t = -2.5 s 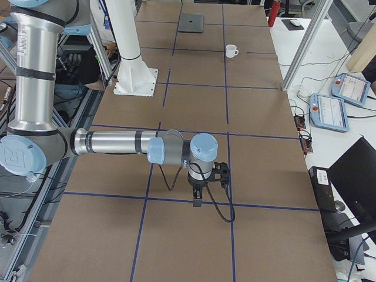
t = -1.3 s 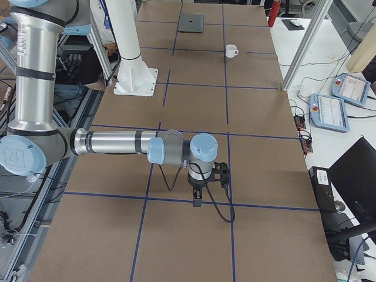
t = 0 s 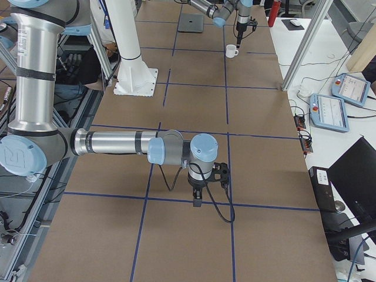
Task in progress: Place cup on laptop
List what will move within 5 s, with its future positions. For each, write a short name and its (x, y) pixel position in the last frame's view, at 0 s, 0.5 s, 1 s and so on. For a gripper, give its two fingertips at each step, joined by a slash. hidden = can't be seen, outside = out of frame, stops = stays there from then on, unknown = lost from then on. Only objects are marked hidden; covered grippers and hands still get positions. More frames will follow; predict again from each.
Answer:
white mug: (231, 51) (231, 51) (232, 50) (230, 45) (218, 30) (206, 21) (198, 17) (194, 16) (193, 17) stops
right gripper: (238, 49)/(238, 46) (237, 54)/(237, 52) (238, 53)/(238, 51) (236, 48)/(236, 46) (224, 33)/(224, 32) (212, 23)/(212, 22) (203, 20)/(203, 19) (199, 19)/(199, 17) (198, 20)/(198, 18) (197, 21)/(197, 19) outside

